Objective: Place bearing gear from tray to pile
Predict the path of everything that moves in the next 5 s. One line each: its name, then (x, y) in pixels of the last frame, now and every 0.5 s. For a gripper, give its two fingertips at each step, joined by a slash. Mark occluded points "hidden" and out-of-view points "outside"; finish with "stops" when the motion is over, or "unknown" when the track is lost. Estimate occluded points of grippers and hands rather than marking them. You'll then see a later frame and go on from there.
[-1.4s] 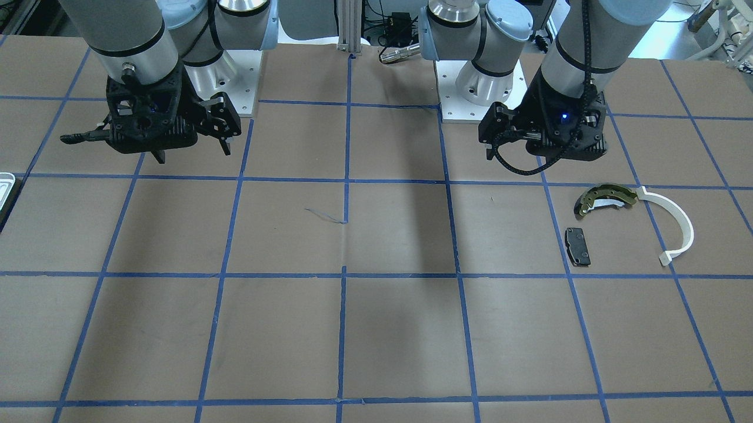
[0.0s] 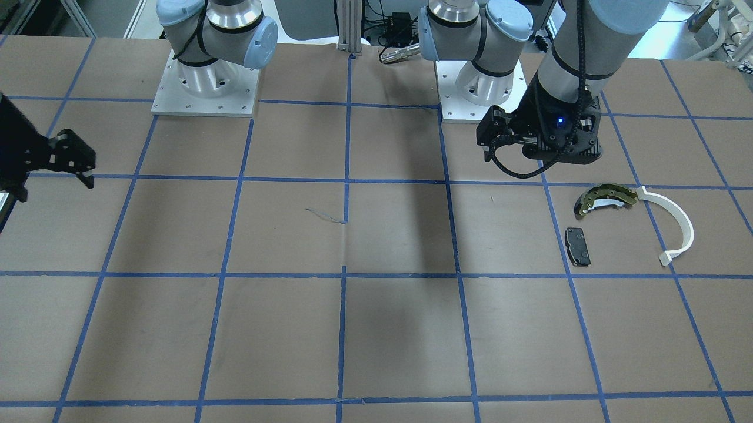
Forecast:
robot's right gripper: (91, 183)/(29, 195) (0, 206)/outside outside outside outside outside outside outside (13, 242)/outside (163, 260)/(151, 261) (300, 242)/(289, 243)

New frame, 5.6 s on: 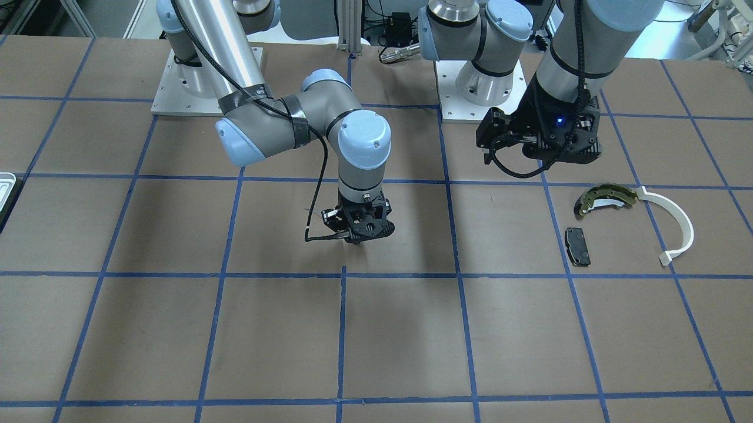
robot's left gripper: (541, 166)/(488, 161) (539, 173)/(487, 168) (504, 199)/(454, 194) (423, 223)/(376, 218) (395, 230)/(353, 227) (385, 232)/(345, 229) (379, 238)/(344, 235) (371, 242)/(348, 240) (365, 243)/(355, 243) (408, 254)/(397, 253) (523, 266)/(512, 265)
robot's right gripper: (359, 232)/(348, 234) (349, 235)/(307, 244) (171, 237)/(116, 254) (19, 208)/outside outside outside outside outside outside outside outside

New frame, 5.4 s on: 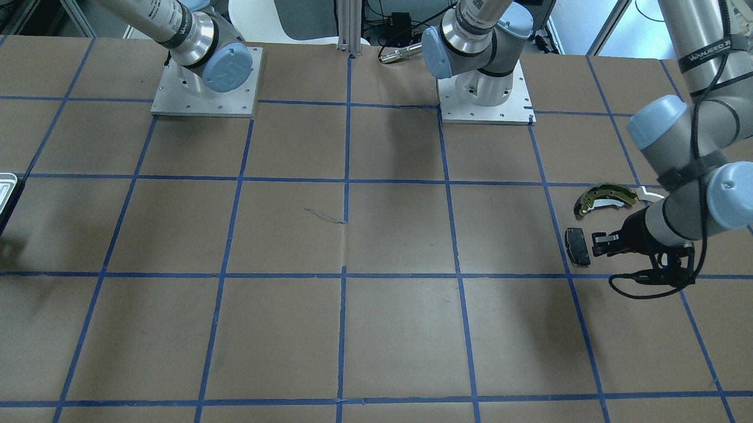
robot's left gripper: (603, 252)/(592, 252) (623, 238)/(614, 238) (612, 237)/(603, 236) (610, 237)/(601, 236) (625, 237)/(599, 236) (654, 238)/(615, 236) (649, 239)/(604, 236) (578, 248)/(531, 246) (460, 253)/(413, 250) (411, 251)/(368, 247) (402, 251)/(362, 247)
robot's right gripper: outside outside outside (81, 281)/(68, 289) (257, 280)/(245, 285) (359, 251)/(348, 253) (382, 243)/(362, 244) (314, 259)/(266, 260) (225, 229)/(165, 230) (216, 180)/(153, 179) (218, 162)/(154, 163)

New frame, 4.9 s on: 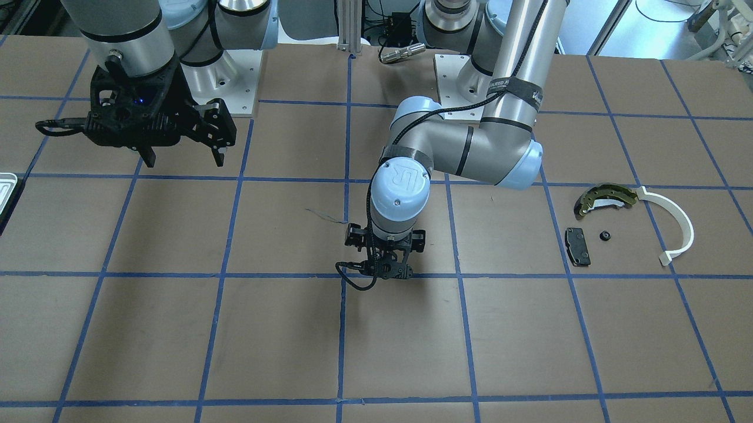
robot's left gripper: (404, 251)/(363, 247) (398, 249)/(360, 246) (391, 253)/(361, 250) (387, 257)/(360, 255) (382, 255)/(367, 253) (386, 258)/(375, 258) (462, 270)/(450, 270) (580, 260)/(568, 260) (643, 231)/(632, 231) (643, 233)/(633, 231) (630, 237)/(621, 236)
robot's right gripper: (219, 163)/(156, 162) (209, 163)/(144, 163) (207, 158)/(142, 158) (202, 155)/(137, 153) (192, 154)/(127, 151) stops

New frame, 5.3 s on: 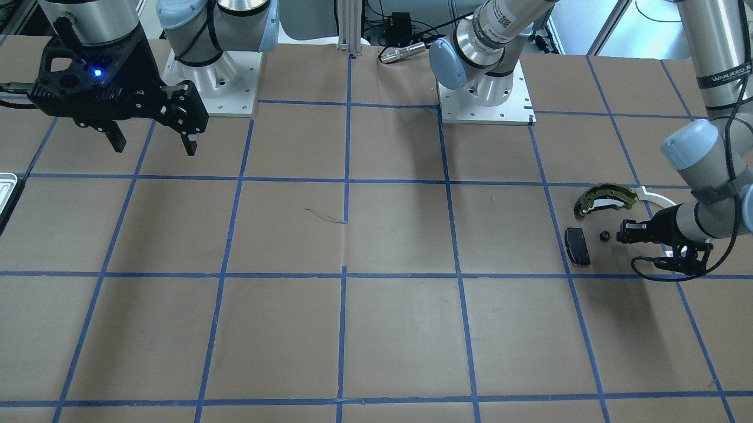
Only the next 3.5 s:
robot's left gripper: (626, 239)/(617, 237) (622, 238)/(613, 236) (628, 237)/(609, 234) (650, 233)/(622, 229) (670, 229)/(623, 222) (611, 214)/(555, 205) (560, 178)/(502, 171) (541, 158)/(486, 150)

